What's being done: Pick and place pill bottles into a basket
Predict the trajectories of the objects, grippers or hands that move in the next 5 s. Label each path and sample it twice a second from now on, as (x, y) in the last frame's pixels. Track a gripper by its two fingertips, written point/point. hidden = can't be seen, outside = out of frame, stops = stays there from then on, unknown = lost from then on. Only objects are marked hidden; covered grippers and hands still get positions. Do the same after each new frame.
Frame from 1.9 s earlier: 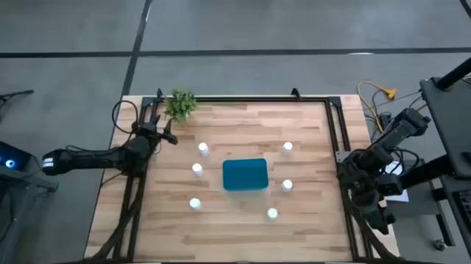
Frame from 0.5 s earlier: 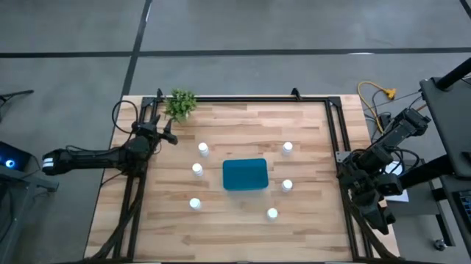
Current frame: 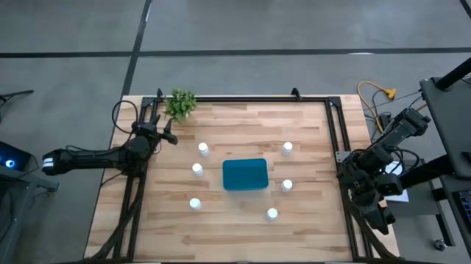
robot's left gripper: (161, 116)/(171, 119) (161, 116)/(171, 119) (161, 116)/(171, 119) (161, 116)/(171, 119) (161, 116)/(171, 119) (161, 116)/(171, 119) (161, 116)/(171, 119) (180, 126)/(187, 134) (188, 137)/(189, 148) stops
robot's right gripper: (388, 234)/(383, 227) (388, 234)/(383, 227) (388, 234)/(383, 227) (311, 182)/(308, 172) (308, 154)/(305, 146) (313, 139)/(311, 131) (316, 137)/(313, 130) (304, 117)/(304, 111) (294, 118)/(295, 113) (292, 133)/(294, 127) (295, 148)/(296, 142)

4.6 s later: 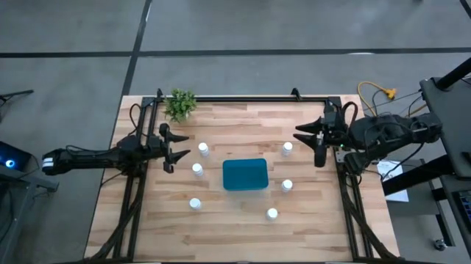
robot's right gripper: (294, 134)/(296, 128) (294, 156)/(295, 149) (291, 168)/(290, 161) (293, 178)/(290, 166) (291, 182)/(288, 169) (291, 190)/(288, 178) (291, 192)/(288, 181) (288, 189)/(285, 178) stops

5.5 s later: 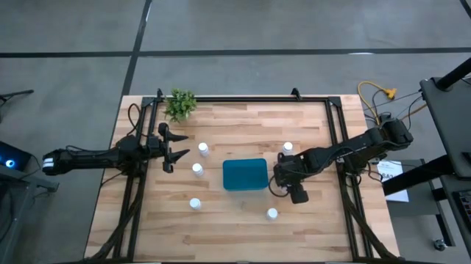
white pill bottle: (287, 186) (285, 183) (284, 181) hidden hidden hidden (258, 168) stops
robot's right gripper: (286, 190)/(285, 183) (284, 188)/(282, 181) (282, 181)/(281, 174) (273, 166)/(272, 159) (262, 164)/(260, 157) (260, 167)/(258, 160) (259, 169)/(258, 163) (261, 170)/(260, 163) (261, 171)/(259, 163) (260, 170)/(259, 161) (258, 167)/(257, 158)

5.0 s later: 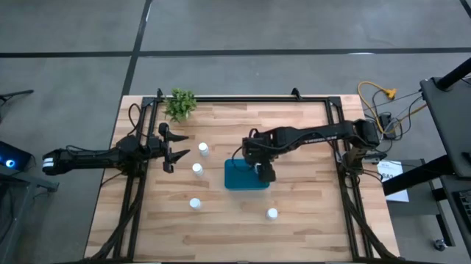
robot's right gripper: (258, 167)/(257, 158) (261, 158)/(262, 149) (274, 147)/(277, 139) (273, 148)/(276, 140) (284, 156)/(286, 142) (286, 151)/(289, 137) (285, 150)/(287, 137) (284, 152)/(286, 139) (285, 153)/(287, 141) (284, 151)/(285, 145) (284, 150)/(286, 145)

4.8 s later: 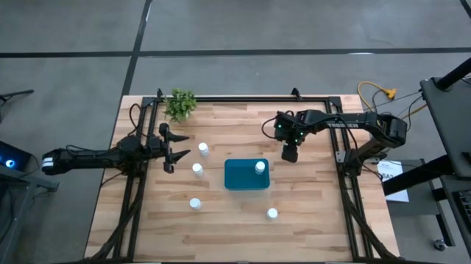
white pill bottle: (287, 148) hidden hidden hidden hidden hidden (261, 179) stops
robot's right gripper: (284, 152)/(286, 146) (281, 147)/(282, 141) (274, 151)/(275, 145) (270, 168)/(270, 161) (262, 175)/(262, 168) (259, 179)/(259, 173) (262, 180)/(262, 173) stops

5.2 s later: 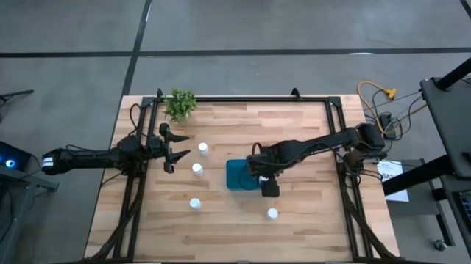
robot's right gripper: (263, 184)/(263, 172) (263, 196)/(265, 184) (272, 215)/(271, 202) (278, 217)/(274, 205) (274, 220)/(269, 208) (274, 220)/(269, 209) (274, 220)/(270, 208) (273, 218)/(270, 210) (271, 217)/(269, 210) (265, 209)/(262, 201) (256, 190)/(254, 183)

